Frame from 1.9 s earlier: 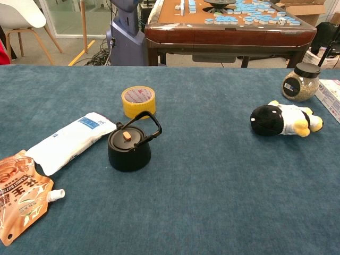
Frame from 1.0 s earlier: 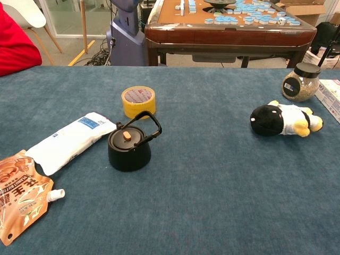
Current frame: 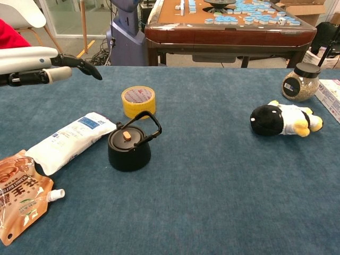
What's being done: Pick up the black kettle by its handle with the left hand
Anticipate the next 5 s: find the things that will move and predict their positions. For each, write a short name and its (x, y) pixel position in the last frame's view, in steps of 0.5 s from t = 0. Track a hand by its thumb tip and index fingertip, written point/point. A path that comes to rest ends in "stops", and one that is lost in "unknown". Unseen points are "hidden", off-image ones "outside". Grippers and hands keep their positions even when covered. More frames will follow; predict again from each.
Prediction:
black kettle: (131, 146) (131, 146) (131, 146) (131, 146) (127, 147) (94, 152) (90, 153) (90, 153) (91, 156) (95, 165) (97, 167)
left robot hand: (70, 71)/(101, 79) (107, 81)/(127, 94) (138, 87)/(155, 99) (158, 103)/(172, 114) (155, 118)/(158, 133) (121, 130)/(124, 143) (100, 108)/(110, 124) (95, 107)/(103, 118) (103, 115)/(109, 127) (114, 138)/(122, 150) (106, 154)/(132, 135)

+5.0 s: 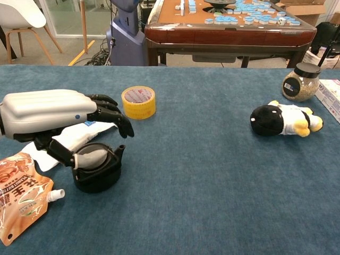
black kettle: (97, 167) (97, 167) (97, 167) (92, 162) (84, 151) (81, 144) stops
white packet with blue label: (67, 141) (67, 141) (67, 141) (66, 140) (65, 136) (63, 132) stops
left robot hand: (106, 154)/(132, 135) (121, 163)/(153, 117) (121, 171)/(157, 125) (106, 176)/(145, 132) (74, 164)/(115, 123) (56, 147)/(93, 110) (44, 137)/(70, 111) (50, 142)/(66, 122) (59, 152)/(67, 134) (64, 159)/(69, 141) (67, 163)/(69, 146)

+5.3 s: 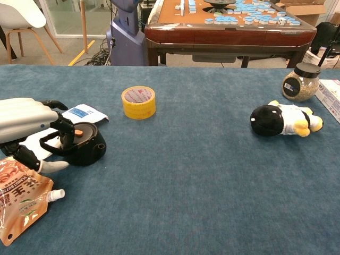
black kettle: (80, 144) (80, 144) (79, 145) (79, 146) (79, 149) (78, 153) (77, 155) (77, 155) (69, 147) (59, 132) (53, 123)
left robot hand: (68, 164)/(66, 148) (68, 164)/(64, 150) (70, 166)/(64, 151) (71, 171)/(62, 155) (72, 177)/(59, 161) (75, 182)/(53, 171) (82, 175)/(53, 169) (91, 140)/(59, 142) (87, 114)/(53, 118) (76, 102)/(43, 103) (67, 95)/(37, 96)

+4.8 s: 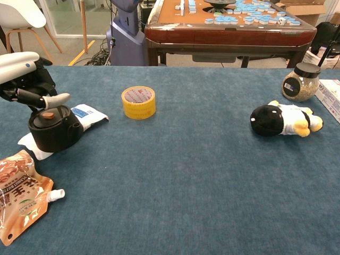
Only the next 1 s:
black kettle: (55, 124) (50, 122) (46, 123)
left robot hand: (69, 96)/(38, 97) (65, 94)/(35, 95) (62, 95)/(32, 95)

